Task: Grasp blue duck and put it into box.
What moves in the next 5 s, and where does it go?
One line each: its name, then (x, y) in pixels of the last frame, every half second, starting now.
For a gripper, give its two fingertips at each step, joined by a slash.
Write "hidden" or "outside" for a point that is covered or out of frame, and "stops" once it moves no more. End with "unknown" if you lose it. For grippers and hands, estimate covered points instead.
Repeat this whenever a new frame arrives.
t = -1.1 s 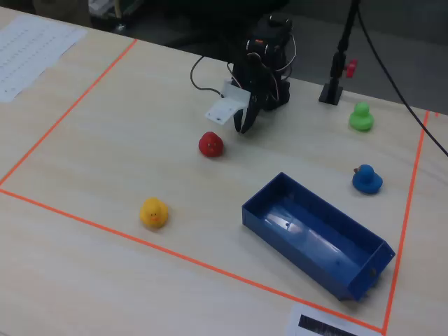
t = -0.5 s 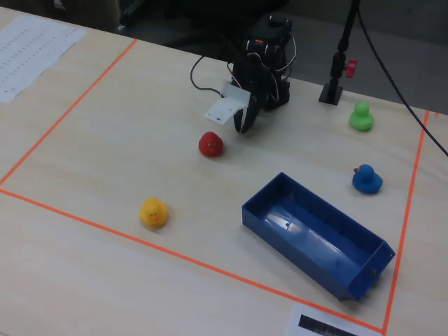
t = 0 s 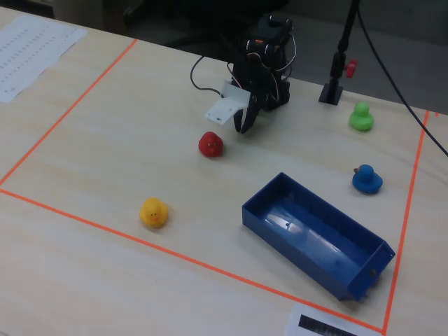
blue rubber duck: (367, 180) (367, 180) (367, 180) (367, 180) (367, 180) (367, 180) (367, 180) (361, 182) (332, 194) (302, 206) (282, 211)
black robot gripper: (238, 132)/(242, 133) (238, 132)/(242, 133) (238, 130)/(244, 132) (239, 126)/(250, 131) (297, 122)/(330, 125) (354, 140)/(394, 138) (354, 162)/(395, 163) (343, 175)/(383, 175) (317, 186)/(355, 188) (290, 196)/(327, 201) (262, 176)/(289, 180)

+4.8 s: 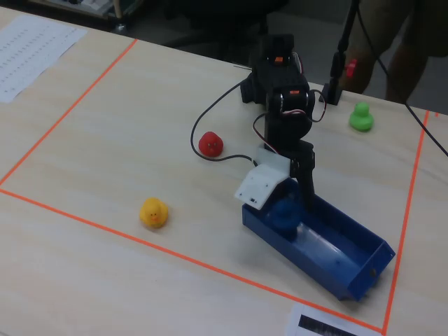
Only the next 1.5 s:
blue rubber duck: (285, 213) (278, 209) stops
black robot gripper: (274, 202)/(310, 209) (244, 136)/(259, 137) (233, 126)/(237, 126) (242, 132)/(246, 134)

